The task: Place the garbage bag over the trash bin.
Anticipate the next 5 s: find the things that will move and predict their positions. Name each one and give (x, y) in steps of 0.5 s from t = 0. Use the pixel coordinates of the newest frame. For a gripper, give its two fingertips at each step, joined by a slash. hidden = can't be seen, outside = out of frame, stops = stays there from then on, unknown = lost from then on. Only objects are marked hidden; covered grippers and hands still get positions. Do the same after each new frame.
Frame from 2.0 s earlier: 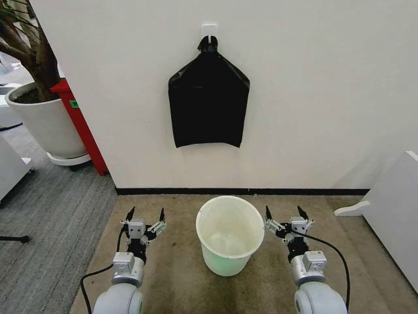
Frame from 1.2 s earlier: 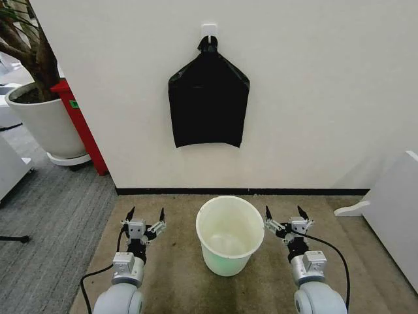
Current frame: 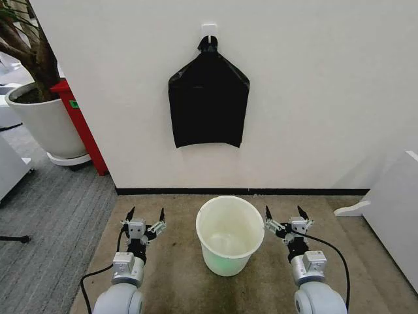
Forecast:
robot's left gripper: (134, 209)/(161, 210) (134, 209)/(161, 210) (134, 209)/(161, 210) (118, 206)/(149, 206) (104, 204)/(140, 204) (78, 206)/(115, 203) (72, 214)/(109, 209) (66, 221)/(104, 216) (66, 222)/(104, 217) (66, 222)/(104, 217) (62, 223)/(102, 219)
robot's right gripper: (296, 206)/(269, 207) (296, 206)/(269, 207) (296, 206)/(269, 207) (302, 200)/(271, 198) (313, 195)/(280, 191) (303, 190)/(275, 185) (290, 181)/(268, 174) (281, 169)/(263, 160) (264, 164)/(249, 153) (262, 163)/(249, 151) (230, 118)/(226, 94)

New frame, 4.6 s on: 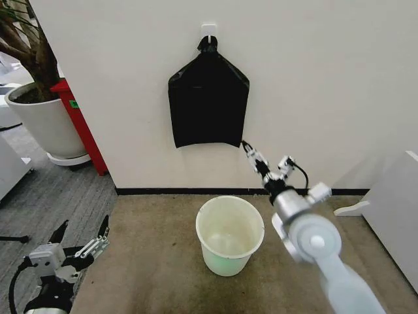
robot's left gripper: (66, 222)/(104, 217) (62, 223)/(101, 219) (54, 210)/(94, 208) (55, 209)/(95, 206) (56, 209)/(95, 206) (57, 214)/(97, 213) (57, 214)/(97, 213) (57, 214)/(97, 212) (56, 214)/(97, 212) (56, 213)/(97, 212) (60, 210)/(100, 208)
robot's right gripper: (256, 157)/(245, 142) (224, 112)/(220, 88) (207, 95)/(204, 68) (220, 79)/(219, 51) (217, 72)/(215, 44) (215, 65)/(214, 47) (215, 68)/(213, 50) (213, 61)/(213, 58) (207, 70)/(207, 70) (209, 108)/(209, 108) (214, 154)/(214, 154)

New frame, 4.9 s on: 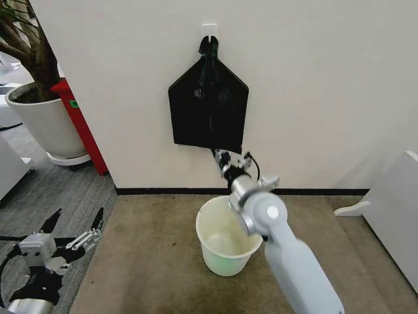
robot's left gripper: (59, 211)/(99, 210) (61, 210)/(101, 208) (62, 209)/(101, 207) (69, 202)/(107, 202) (91, 162)/(127, 167) (112, 154)/(145, 163) (116, 151)/(148, 161) (115, 124)/(146, 136) (114, 124)/(144, 136) (139, 116)/(165, 126) (169, 105)/(194, 118)
robot's right gripper: (212, 147)/(212, 146) (218, 144)/(218, 144) (218, 150)/(218, 150) (216, 150)/(216, 150) (215, 155)/(215, 154) (218, 155)/(218, 155) (216, 155)/(216, 155) (216, 155)/(216, 155) (211, 154)/(211, 154) stops

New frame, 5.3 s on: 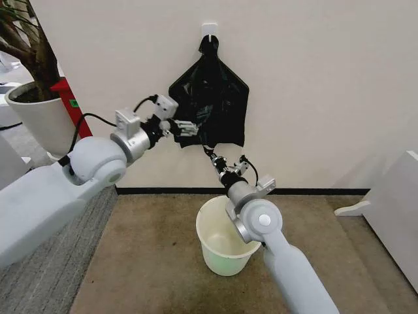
robot's left gripper: (182, 99)/(206, 118) (193, 98)/(210, 123) (197, 98)/(213, 124) (200, 102)/(213, 124) (192, 109)/(196, 116) (180, 101)/(180, 101) (168, 91)/(168, 91) (170, 91)/(171, 91) (171, 89)/(172, 89) (174, 89)/(174, 89) (175, 90)/(175, 90)
robot's right gripper: (210, 152)/(210, 152) (209, 153)/(209, 153) (215, 154)/(215, 154) (215, 153)/(215, 153) (219, 157)/(219, 157) (221, 156)/(221, 156) (229, 156)/(223, 153) (257, 114)/(232, 111) (241, 113)/(212, 111) (231, 108)/(200, 106) (233, 115)/(205, 114)

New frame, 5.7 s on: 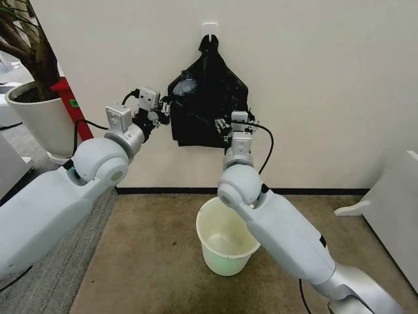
black garbage bag: (210, 104) (209, 104) (209, 104) (210, 105) (218, 111) (225, 117) (232, 129) (239, 140) (247, 150) (255, 154) (266, 155)
robot's left gripper: (172, 96)/(172, 96) (169, 99)/(169, 99) (163, 106)/(163, 106) (163, 107)/(163, 107) (156, 118)/(156, 118) (159, 144)/(159, 144) (167, 151)/(167, 151) (188, 186)/(191, 187) (192, 176)/(206, 170) (195, 169)/(208, 151) (207, 182)/(219, 162)
robot's right gripper: (249, 112)/(226, 111) (257, 111)/(236, 109) (245, 112)/(237, 110) (248, 114)/(248, 113) (249, 116)/(249, 116) (265, 144)/(265, 144) (260, 130)/(260, 130) (262, 119)/(262, 119) (265, 121)/(265, 121) (270, 127)/(270, 127) (277, 124)/(277, 124)

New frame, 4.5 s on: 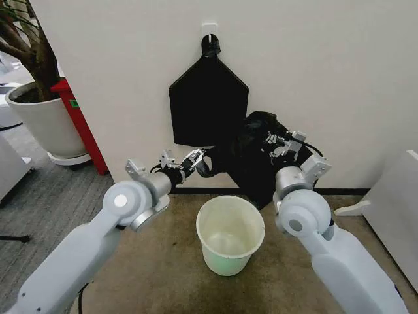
black garbage bag: (255, 154) (266, 155) (268, 156) (263, 159) (259, 159) (252, 161) (237, 176) (234, 190) (236, 197) (233, 208) (232, 211)
robot's left gripper: (195, 169)/(208, 151) (207, 182)/(219, 162) (220, 182)/(228, 159) (223, 172)/(228, 155) (225, 155)/(226, 151) (212, 146)/(212, 145) (206, 190)/(206, 189) (209, 212)/(209, 212) (214, 207)/(214, 207) (211, 228)/(211, 228) (223, 226)/(224, 226)
robot's right gripper: (270, 127)/(270, 127) (277, 124)/(277, 124) (280, 126)/(279, 126) (285, 131)/(285, 131) (289, 136)/(289, 136) (292, 137)/(292, 137) (272, 181)/(272, 181) (260, 205)/(260, 205) (273, 205)/(273, 205) (261, 211)/(261, 211) (266, 212)/(266, 211)

